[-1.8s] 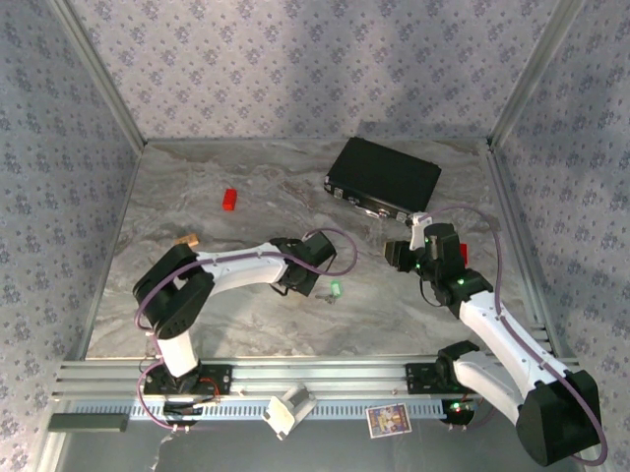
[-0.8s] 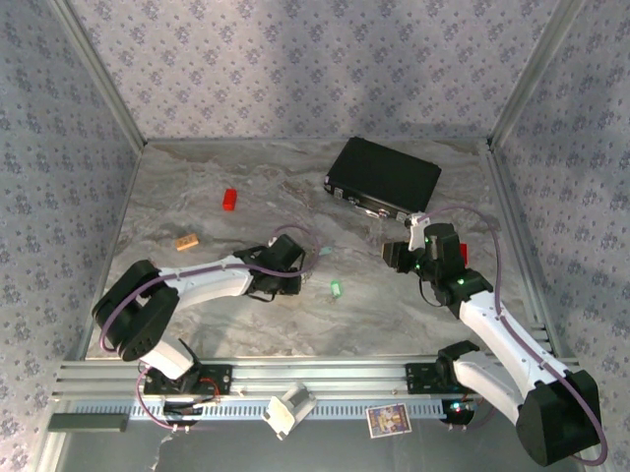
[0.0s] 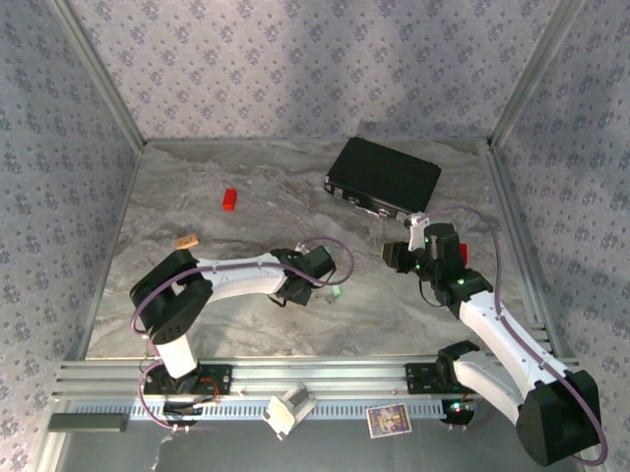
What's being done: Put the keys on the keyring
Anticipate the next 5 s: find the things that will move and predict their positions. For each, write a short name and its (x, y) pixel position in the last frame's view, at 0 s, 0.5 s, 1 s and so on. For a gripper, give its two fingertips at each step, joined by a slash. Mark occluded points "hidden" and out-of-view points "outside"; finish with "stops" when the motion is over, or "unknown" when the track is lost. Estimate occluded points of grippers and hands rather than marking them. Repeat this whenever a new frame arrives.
large metal keyring with tag: (298, 263) (298, 263) (295, 261) (292, 262) (287, 268) (287, 274) (301, 285) (303, 297) (299, 286) (295, 274) (296, 264)
robot's left gripper: (286, 286)/(296, 291) (286, 286)/(292, 289) (287, 284)/(288, 285) (284, 251)/(284, 252) (269, 232)/(269, 232) (282, 253)/(282, 253) (293, 266)/(293, 267) (301, 278)/(301, 278) (298, 272)/(298, 273) (287, 251)/(287, 251) (288, 247)/(288, 247)
robot's right gripper: (385, 246)/(394, 246) (385, 247)/(394, 246) (385, 247)/(394, 246) (383, 236)/(391, 235) (363, 233)/(372, 228) (328, 256)/(334, 244) (313, 270)/(315, 257) (304, 280)/(305, 270) (310, 275)/(311, 264) (309, 273)/(319, 255) (294, 280)/(308, 261)

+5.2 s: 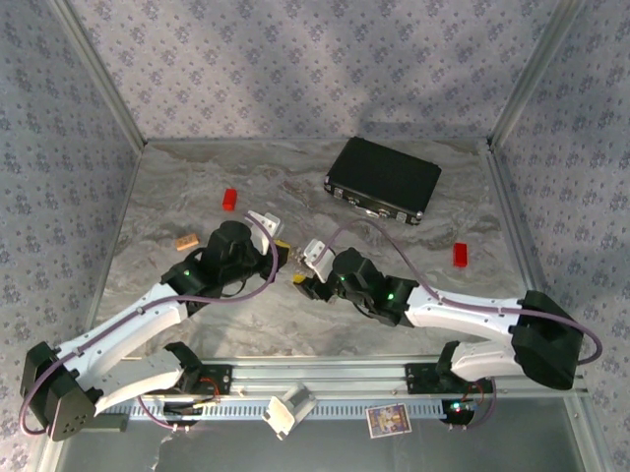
large metal keyring with tag: (297, 262) (298, 261) (298, 260) (298, 260) (292, 276) (307, 287) (311, 294) (310, 298) (314, 295) (313, 296) (308, 300)
robot's left gripper: (288, 248)/(288, 248) (290, 249)/(290, 249) (291, 248)/(291, 248) (291, 248)/(291, 248) (292, 258)/(293, 258) (305, 264)/(305, 264) (310, 272)/(311, 272) (312, 276)/(312, 276) (308, 271)/(311, 282) (302, 275)/(306, 286) (306, 281)/(307, 287)
robot's right gripper: (296, 275)/(310, 257) (297, 269)/(306, 256) (302, 263)/(304, 261) (301, 266)/(302, 263) (313, 269)/(319, 254) (322, 275)/(324, 263) (313, 279)/(314, 271) (313, 279)/(313, 274) (313, 279)/(313, 279) (314, 283)/(314, 283) (311, 285)/(311, 285)

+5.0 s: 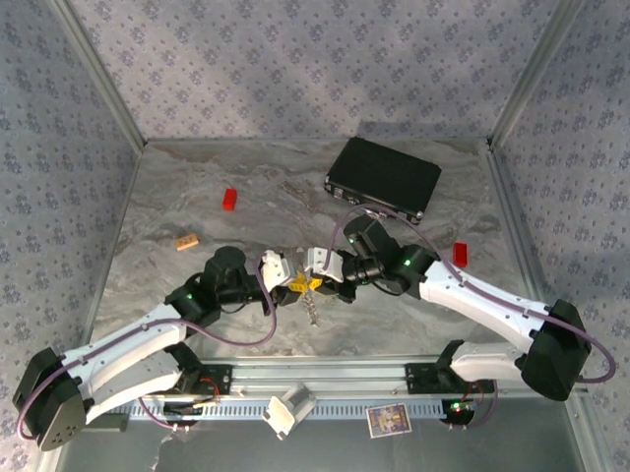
large metal keyring with tag: (308, 300) (313, 304) (311, 306) (311, 306) (311, 306) (309, 309) (309, 307) (310, 307) (311, 298) (304, 285) (300, 272)
robot's left gripper: (306, 281)/(307, 287) (308, 287)/(308, 287) (310, 293)/(310, 293) (310, 292)/(310, 292) (309, 289)/(310, 294) (308, 291)/(309, 297) (308, 294)/(308, 294) (309, 296)/(309, 296) (308, 283)/(308, 283) (300, 269)/(300, 269) (296, 262)/(296, 262)
robot's right gripper: (311, 285)/(311, 285) (317, 289)/(318, 277) (316, 294)/(316, 282) (313, 295)/(313, 289) (313, 292)/(313, 292) (314, 294)/(314, 294) (312, 294)/(312, 294) (323, 292)/(326, 275) (335, 273)/(343, 257) stops

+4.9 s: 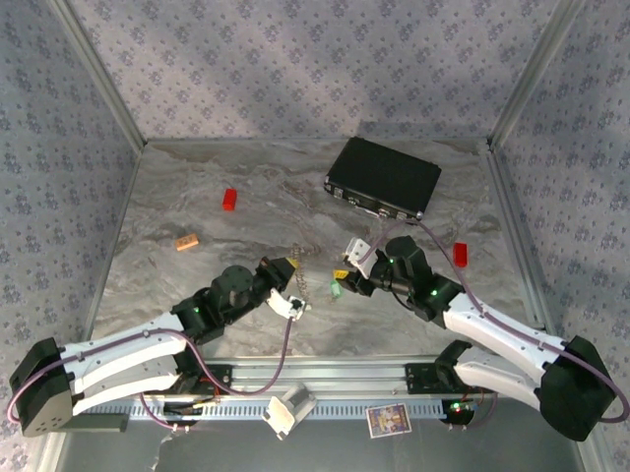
large metal keyring with tag: (300, 272) (300, 272) (295, 274) (297, 273) (294, 274) (293, 273) (294, 274) (294, 275) (296, 272) (281, 253) (273, 276)
robot's left gripper: (296, 263)/(296, 264) (293, 265)/(293, 265) (289, 263)/(289, 263) (289, 264)/(289, 264) (287, 264)/(287, 265) (285, 253)/(285, 253) (287, 259)/(287, 259) (289, 263)/(289, 263) (285, 257)/(285, 258) (272, 246)/(272, 246) (272, 261)/(272, 261)
robot's right gripper: (335, 271)/(342, 257) (333, 271)/(340, 257) (332, 273)/(339, 259) (331, 273)/(338, 259) (332, 272)/(338, 258) (333, 271)/(340, 256) (332, 274)/(338, 259) (331, 275)/(337, 260) (335, 258)/(345, 248) (297, 279)/(302, 264) (280, 276)/(284, 264)

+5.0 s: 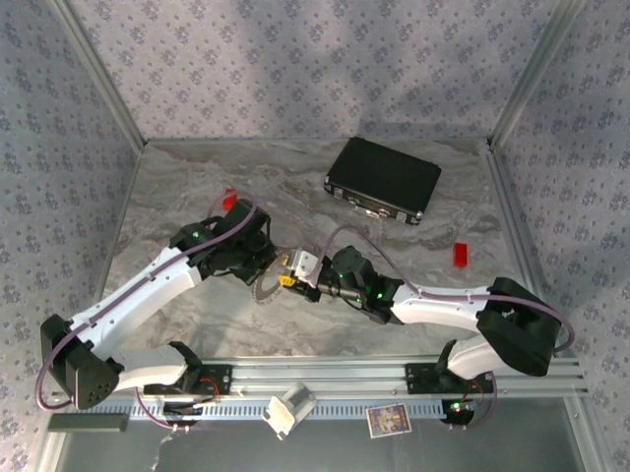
large metal keyring with tag: (273, 276) (272, 280) (278, 275) (282, 269) (285, 266) (282, 256) stops
robot's left gripper: (271, 261)/(272, 261) (271, 268)/(271, 268) (277, 264)/(277, 264) (283, 257)/(284, 256) (283, 252)/(283, 252) (284, 242)/(284, 242) (284, 241)/(284, 240) (284, 240)/(284, 240) (284, 240)/(284, 240) (283, 239)/(283, 238) (281, 240)/(282, 235)
robot's right gripper: (280, 276)/(285, 264) (288, 273)/(292, 263) (286, 265)/(292, 263) (282, 266)/(287, 266) (283, 266)/(287, 266) (286, 264)/(290, 265) (281, 258)/(283, 259) (282, 253)/(284, 254) stops

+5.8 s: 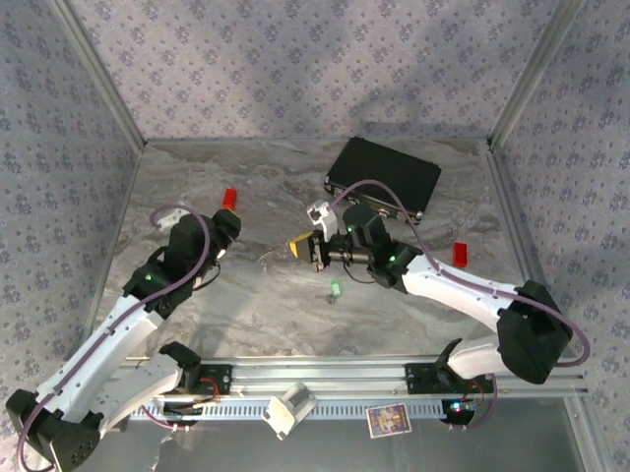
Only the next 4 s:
large metal keyring with tag: (282, 253) (293, 267) (304, 281) (305, 283) (303, 282) (302, 282) (305, 286) (296, 276) (296, 290)
robot's left gripper: (217, 233)/(231, 217) (253, 227)/(266, 235) (283, 248)/(289, 259) (298, 263)/(300, 271) (301, 268)/(301, 270) (297, 270)/(297, 271) (297, 275)/(297, 275) (290, 267)/(290, 267) (293, 275)/(293, 275)
robot's right gripper: (292, 245)/(292, 245) (304, 257)/(304, 257) (306, 260)/(306, 260) (303, 265)/(303, 265) (301, 267)/(301, 267) (321, 263)/(325, 247) (315, 279)/(316, 266) (320, 275)/(324, 262) (316, 272)/(318, 261)

